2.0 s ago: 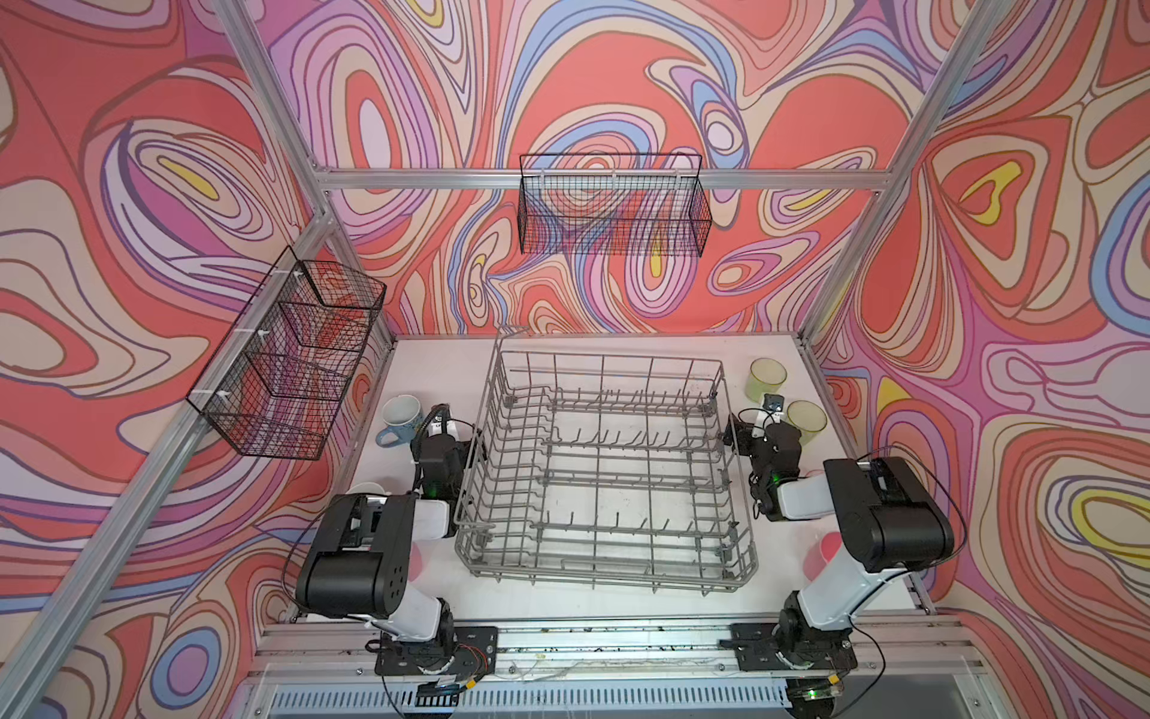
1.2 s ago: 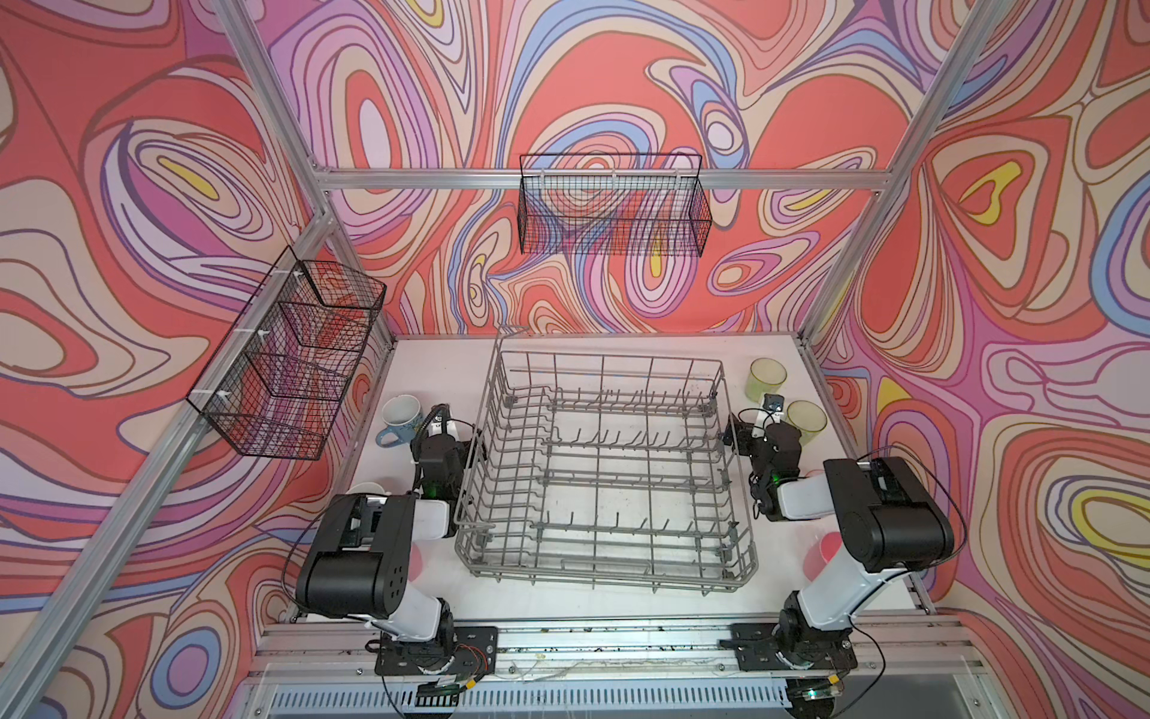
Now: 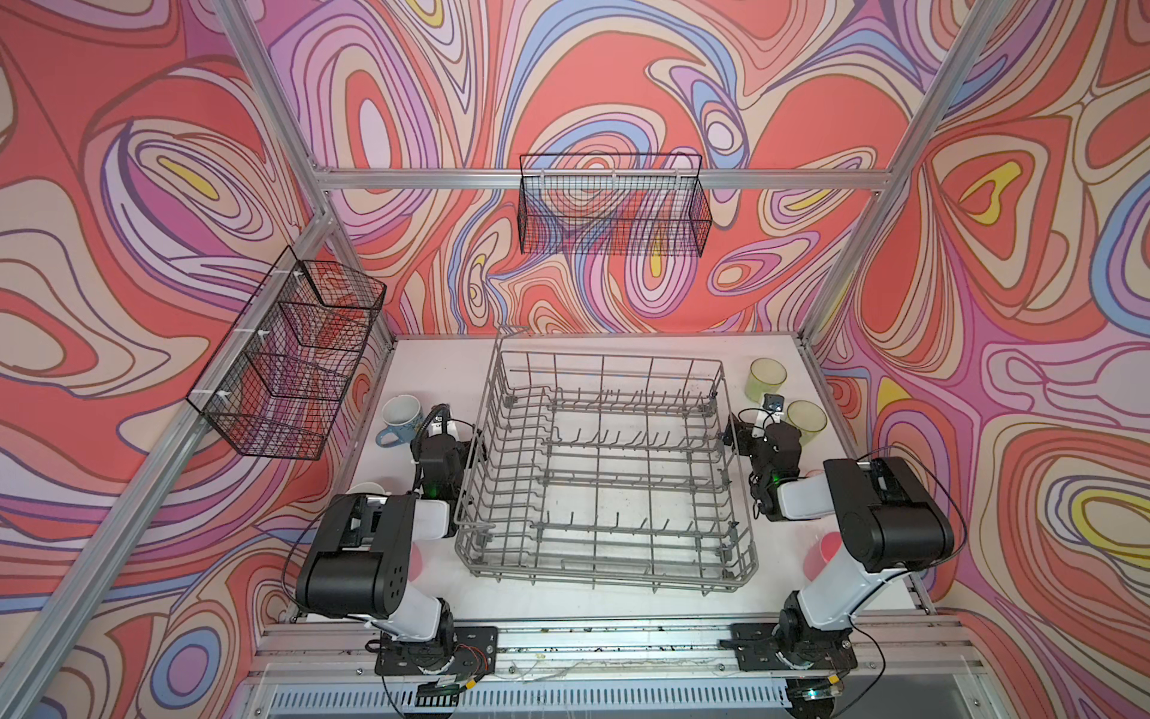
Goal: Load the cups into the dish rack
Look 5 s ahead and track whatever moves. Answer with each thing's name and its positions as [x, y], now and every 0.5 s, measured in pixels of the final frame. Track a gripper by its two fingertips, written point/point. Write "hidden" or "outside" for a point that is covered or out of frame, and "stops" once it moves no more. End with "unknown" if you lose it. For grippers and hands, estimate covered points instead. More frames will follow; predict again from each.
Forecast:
robot's left gripper: [428, 428]/[472, 423] [429, 428]/[472, 423] [432, 432]/[473, 428] [432, 422]/[474, 418] [426, 421]/[468, 417] [414, 417]/[455, 409] [415, 405]/[456, 396] [418, 399]/[458, 390] [423, 391]/[462, 381] [426, 385]/[464, 375] [434, 380]/[471, 372]
robot's right gripper: [730, 415]/[771, 420] [730, 415]/[771, 420] [730, 414]/[771, 419] [732, 413]/[773, 417] [732, 415]/[773, 420] [733, 415]/[773, 420] [735, 411]/[775, 417] [737, 407]/[778, 413] [739, 404]/[780, 411] [742, 390]/[783, 399] [745, 378]/[786, 388]

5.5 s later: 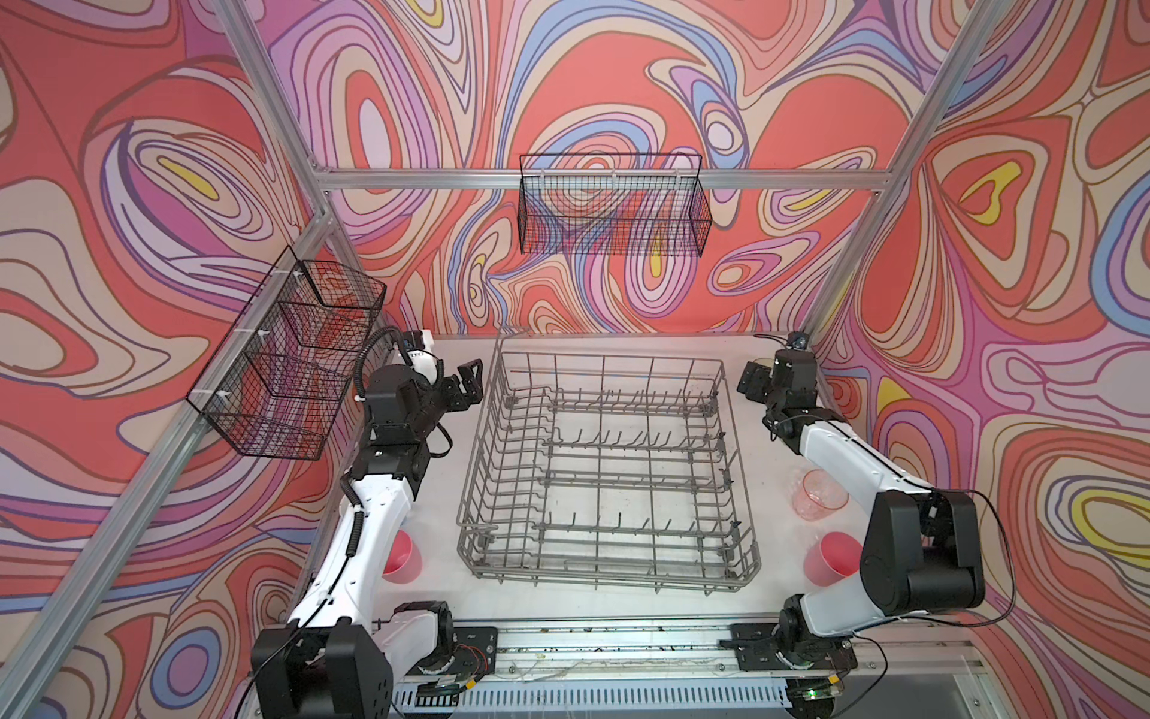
translucent green cup: hidden hidden hidden [765, 379] [765, 380] [765, 382] [767, 381] hidden [773, 318] [709, 333] [668, 337]
robot's left gripper: [439, 365]/[477, 361] [481, 358]/[515, 370] [527, 376]/[555, 400] [538, 385]/[566, 411] [538, 384]/[567, 410] [537, 383]/[566, 410] [536, 383]/[565, 409] [534, 384]/[564, 409] [529, 381]/[561, 403] [528, 356]/[563, 366] [550, 352]/[581, 351]
robot's right gripper: [749, 369]/[790, 381] [772, 356]/[806, 371] [765, 359]/[789, 370] [758, 362]/[776, 369] [745, 368]/[760, 372] [749, 373]/[755, 375] [753, 376]/[754, 376] [762, 359]/[763, 359] [767, 342]/[768, 342] [699, 335]/[700, 335] [660, 344]/[661, 344]

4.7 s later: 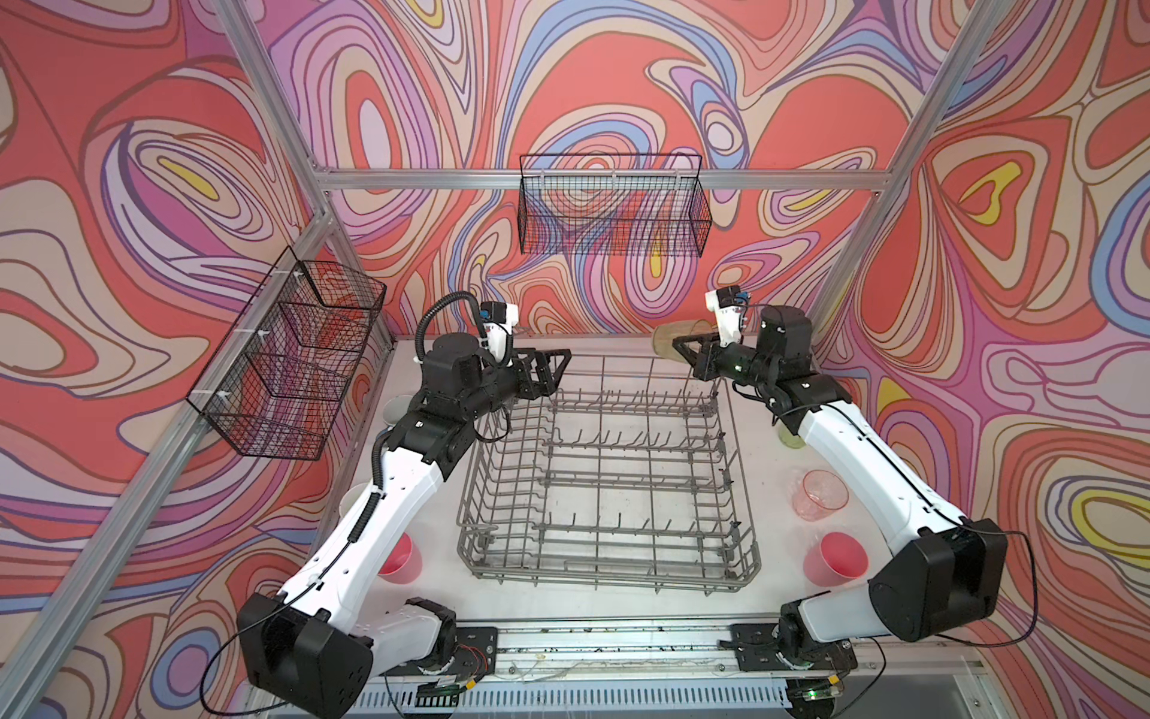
translucent green cup: [677, 340] [662, 335] [647, 331] [644, 318] [642, 310] [641, 309] [641, 309] [640, 311] [640, 311] [637, 312] [617, 325]
robot's left gripper: [536, 350]/[568, 354] [557, 350]/[587, 349] [582, 330]/[611, 339] [581, 318]/[599, 327] [592, 310]/[606, 319] [610, 307]/[623, 316] [627, 308]/[638, 317] [636, 308]/[646, 317] [637, 308]/[647, 316] [630, 306]/[644, 313] [595, 316]/[618, 318]
robot's right gripper: [675, 341]/[676, 341] [656, 343]/[656, 342] [646, 339]/[647, 339] [655, 319]/[655, 319] [654, 305]/[654, 305] stops

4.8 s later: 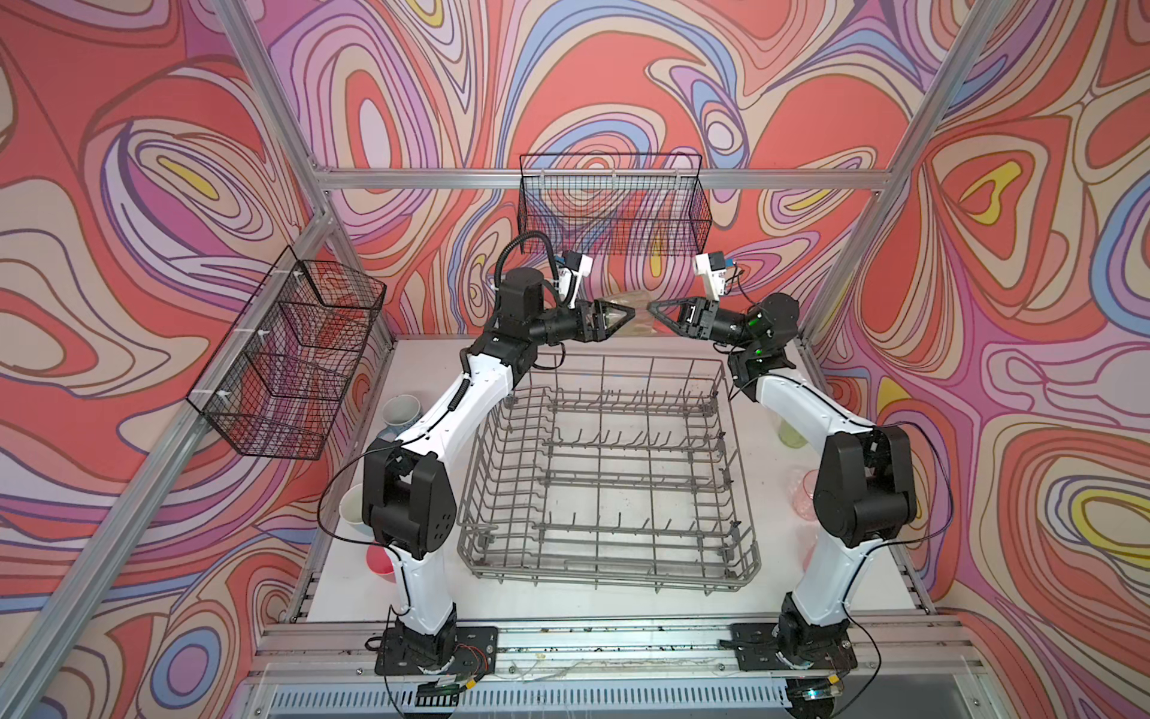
translucent green cup: [632, 315] [594, 342] hidden hidden [570, 395] [570, 397] [570, 403] [570, 404] [570, 404] [570, 404] hidden
robot's left gripper: [613, 309]/[632, 313] [572, 332]/[600, 333] [558, 348]/[591, 357] [551, 366]/[581, 379] [554, 370]/[583, 383] [555, 373]/[584, 387] [554, 383]/[584, 398] [550, 381]/[584, 397] [547, 368]/[586, 385] [553, 364]/[592, 382] [564, 376]/[602, 401]
robot's right gripper: [651, 305]/[649, 306] [663, 308]/[670, 310] [687, 345]/[702, 348] [698, 353]/[715, 355] [698, 354]/[715, 356] [698, 354]/[714, 356] [698, 356]/[714, 358] [697, 356]/[715, 359] [693, 356]/[719, 359] [702, 355]/[728, 359] [740, 367]/[762, 376]

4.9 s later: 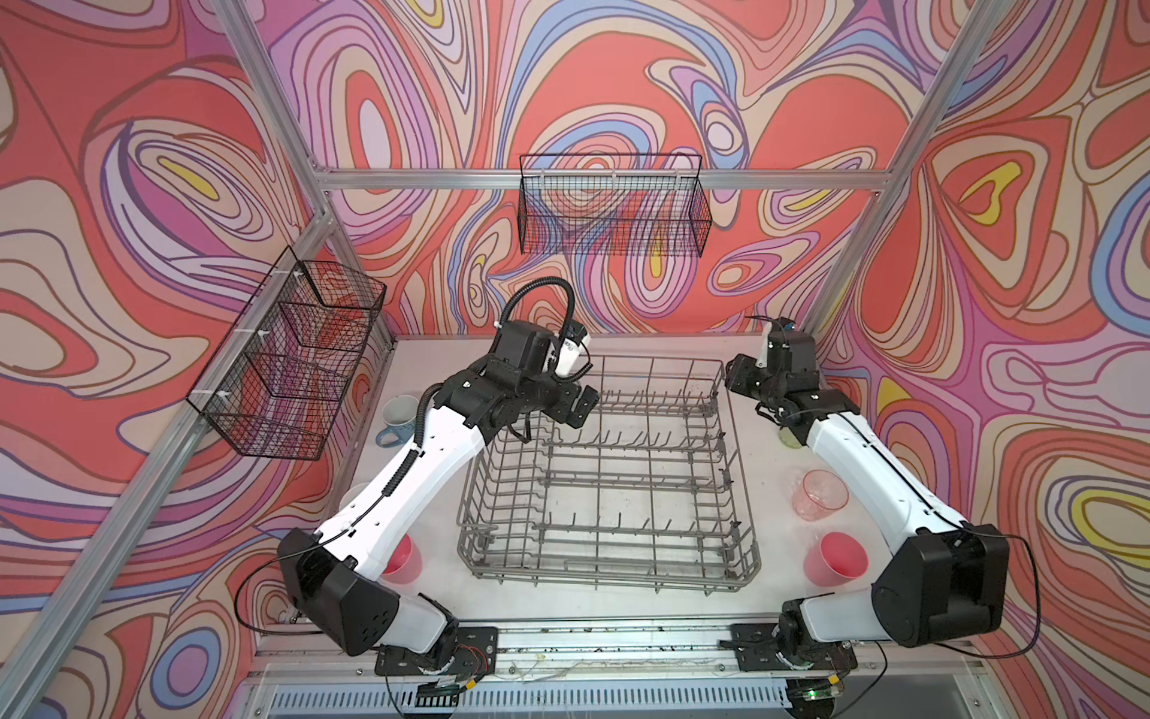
translucent green cup: [801, 424] [801, 424] [801, 424] [801, 424] [801, 424] [800, 423] [802, 416] [799, 401] [759, 376] [719, 351] [679, 333]
robot's left gripper: [559, 373]/[598, 397] [586, 399]/[617, 431] [593, 403]/[620, 443] [597, 404]/[623, 445] [600, 407]/[626, 448] [600, 407]/[626, 448] [601, 407]/[628, 449] [602, 407]/[628, 448] [600, 402]/[629, 441] [581, 391]/[614, 425] [550, 368]/[585, 386]
robot's right gripper: [729, 365]/[752, 373] [793, 378]/[812, 392] [790, 384]/[806, 396] [787, 396]/[801, 406] [784, 402]/[797, 411] [781, 410]/[788, 415] [788, 409]/[789, 410] [800, 390]/[800, 390] [779, 344]/[780, 344] [724, 328]/[724, 328] [677, 333]/[677, 333]

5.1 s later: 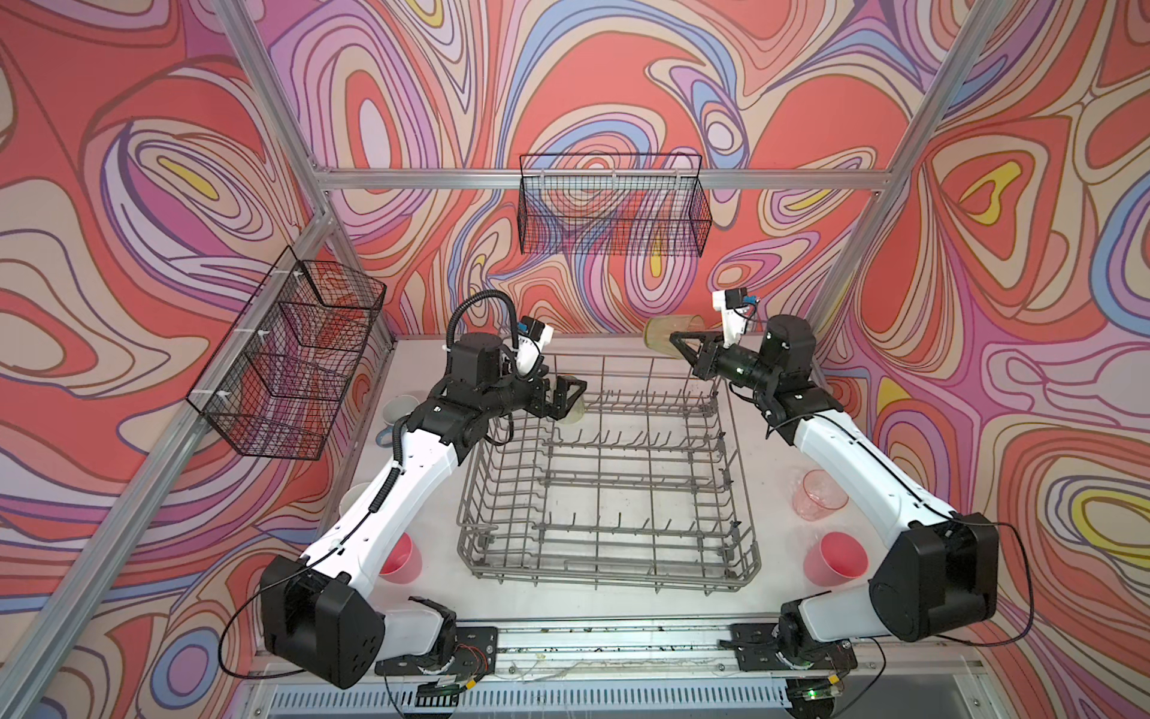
translucent green cup: [672, 334] [650, 358] [641, 358] [638, 354] [633, 343] [628, 340] [627, 339] [626, 338] [621, 339] stops
robot's left gripper: [549, 368]/[584, 385] [550, 360]/[586, 369] [574, 355]/[604, 359] [594, 348]/[618, 360] [597, 351]/[619, 371] [597, 345]/[619, 366] [596, 331]/[619, 353] [597, 327]/[617, 349] [593, 327]/[616, 349] [603, 329]/[619, 352] [608, 332]/[619, 350]
robot's right gripper: [671, 337]/[672, 337] [657, 369]/[657, 369] [653, 372]/[653, 372] [649, 365]/[649, 365] [645, 347]/[645, 347] [643, 344]/[643, 343] [640, 343]/[640, 343] [641, 340]/[641, 340] [635, 343]/[634, 343] stops

